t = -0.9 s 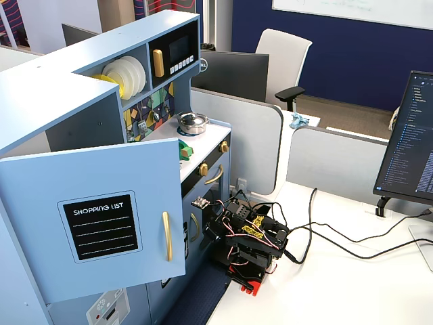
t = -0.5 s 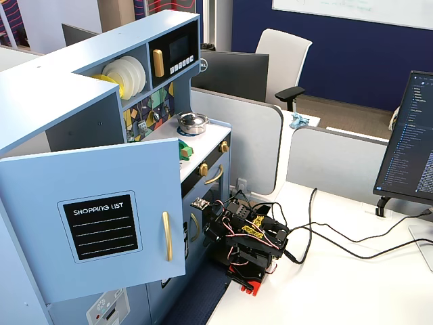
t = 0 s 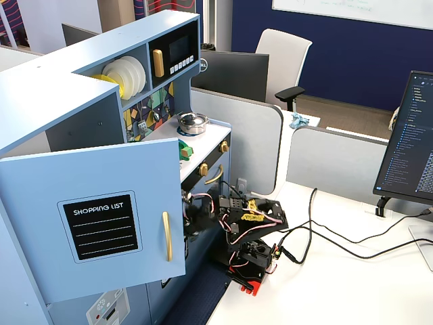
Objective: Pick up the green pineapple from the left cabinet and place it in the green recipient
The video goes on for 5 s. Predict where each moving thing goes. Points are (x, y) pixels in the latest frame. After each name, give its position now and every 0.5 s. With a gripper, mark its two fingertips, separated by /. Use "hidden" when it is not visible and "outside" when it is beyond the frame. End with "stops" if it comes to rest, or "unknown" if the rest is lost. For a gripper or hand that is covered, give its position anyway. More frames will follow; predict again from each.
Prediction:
black robot gripper: (170, 242)/(173, 246) (148, 228)/(152, 237) (134, 230)/(139, 243) (122, 229)/(127, 243) (115, 234)/(119, 246) (114, 236)/(117, 242) (136, 215)/(138, 222) (144, 197)/(147, 204) (135, 181)/(139, 189) (126, 165)/(131, 175) (140, 158)/(144, 167)

